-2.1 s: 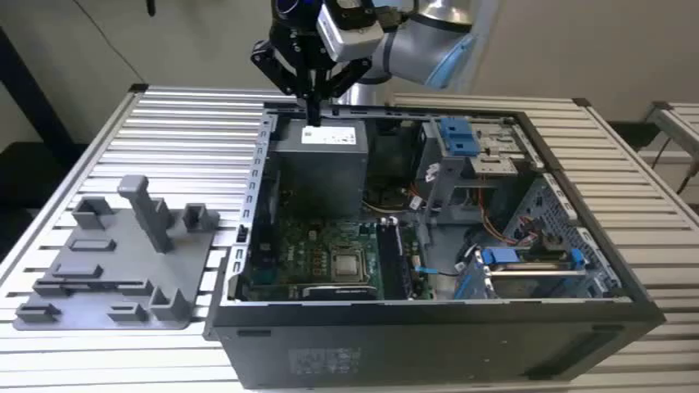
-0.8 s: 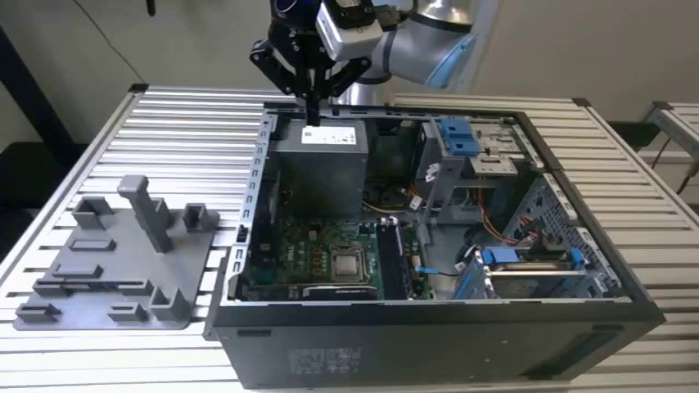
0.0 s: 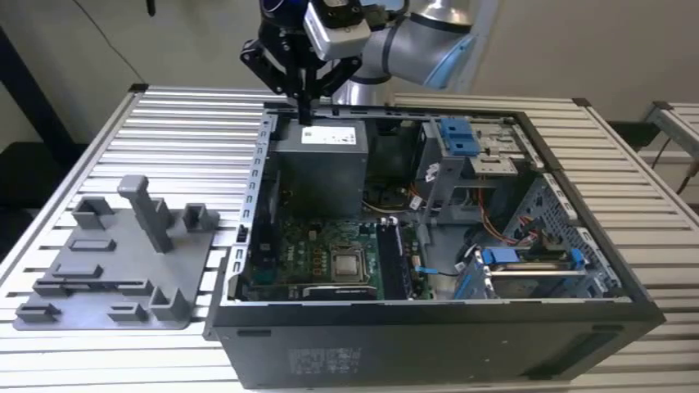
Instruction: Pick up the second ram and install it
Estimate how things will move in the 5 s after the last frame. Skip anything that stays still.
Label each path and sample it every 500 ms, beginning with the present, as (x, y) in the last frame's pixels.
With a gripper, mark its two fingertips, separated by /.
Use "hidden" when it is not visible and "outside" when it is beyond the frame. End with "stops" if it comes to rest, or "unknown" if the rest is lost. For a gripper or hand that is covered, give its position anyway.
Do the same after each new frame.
gripper: (306, 121)/(305, 121) (300, 121)/(300, 121) (294, 121)/(294, 121) (288, 121)/(287, 121) (282, 121)/(281, 121) (273, 121)/(273, 121) (262, 121)/(262, 121) (254, 121)/(254, 121) (249, 121)/(248, 121) (244, 121)/(243, 121) (239, 121)/(238, 121)

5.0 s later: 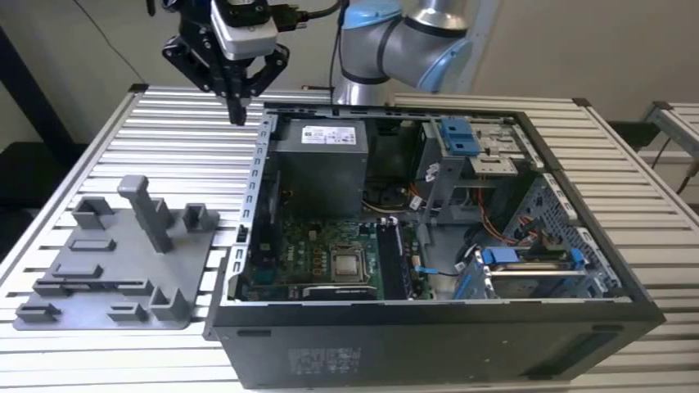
gripper: (239, 121)/(238, 121) (234, 121)/(234, 121) (230, 122)/(230, 121) (226, 122)/(226, 122) (222, 122)/(221, 122) (218, 122)/(217, 122) (213, 122)/(213, 122) (208, 122)/(208, 122) (202, 122)/(202, 122) (196, 122)/(196, 122) (191, 123)/(190, 123)

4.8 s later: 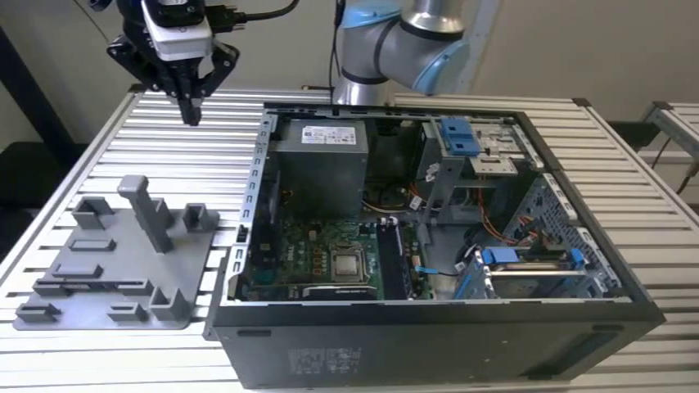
gripper: (193, 123)/(193, 123) (187, 123)/(187, 123) (181, 123)/(181, 123) (176, 123)/(175, 123) (170, 123)/(169, 123) (164, 123)/(163, 123) (157, 123)/(156, 123) (148, 124)/(148, 124) (138, 124)/(138, 124) (128, 124)/(127, 124) (118, 124)/(117, 124)

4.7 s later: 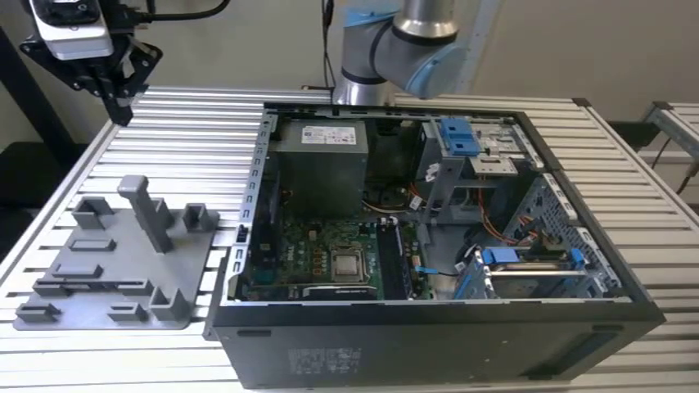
gripper: (124, 124)/(123, 124) (114, 124)/(113, 124) (104, 124)/(103, 124) (94, 124)/(93, 124) (82, 124)/(81, 124) (68, 124)/(68, 124) (55, 125)/(55, 125) (51, 127)/(50, 127) (51, 127)/(50, 127) (51, 129)/(51, 129) (49, 133)/(49, 133)

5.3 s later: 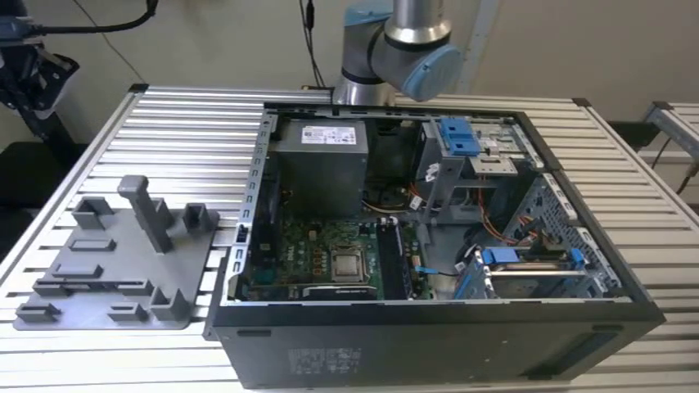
gripper: (47, 137)/(46, 137) (42, 143)/(42, 143) (37, 152)/(37, 152) (32, 164)/(31, 164) (30, 172)/(29, 172) (28, 179)/(28, 178) stops

